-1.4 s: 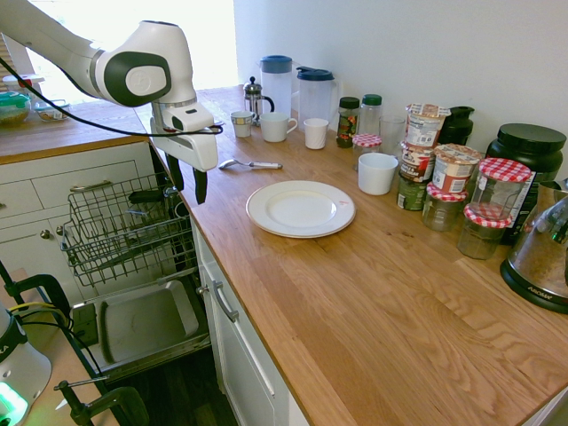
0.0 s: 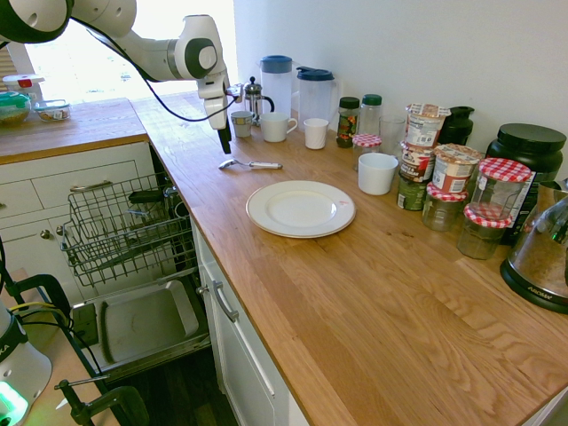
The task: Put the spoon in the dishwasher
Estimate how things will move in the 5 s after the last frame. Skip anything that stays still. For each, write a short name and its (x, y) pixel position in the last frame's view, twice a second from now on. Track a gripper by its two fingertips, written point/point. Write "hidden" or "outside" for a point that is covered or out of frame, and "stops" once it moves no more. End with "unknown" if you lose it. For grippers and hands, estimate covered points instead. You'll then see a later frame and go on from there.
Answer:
metal spoon: (250, 165) (250, 165) (250, 165) (250, 165) (250, 165) (250, 165) (241, 164) (187, 158) (145, 168) (124, 188) (125, 213)
gripper: (287, 145)/(286, 129) (299, 153)/(300, 137) (305, 166)/(305, 151) (306, 170)/(306, 154) (304, 168)/(304, 156) (303, 164)/(303, 160) (301, 161)/(301, 161) (254, 140)/(254, 139) (183, 151)/(183, 150) (156, 168)/(156, 168) (155, 205)/(154, 205)

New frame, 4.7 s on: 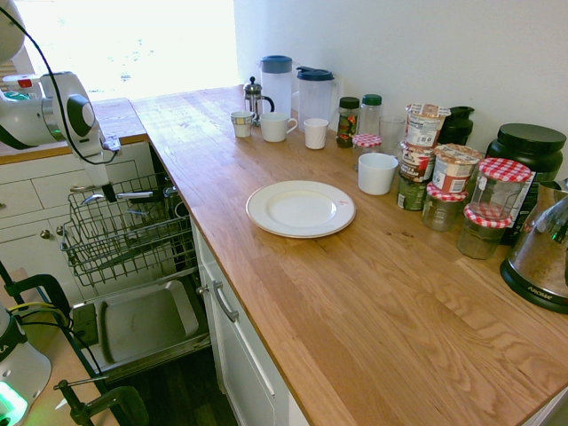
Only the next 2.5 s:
metal spoon: (117, 197) (132, 226) (135, 238) (136, 244) (136, 249) (136, 254)
gripper: (147, 182)/(147, 182) (161, 218)/(160, 217) (162, 230)/(162, 229) (162, 232)/(162, 231) (162, 234)/(160, 228) (152, 219)/(148, 206)

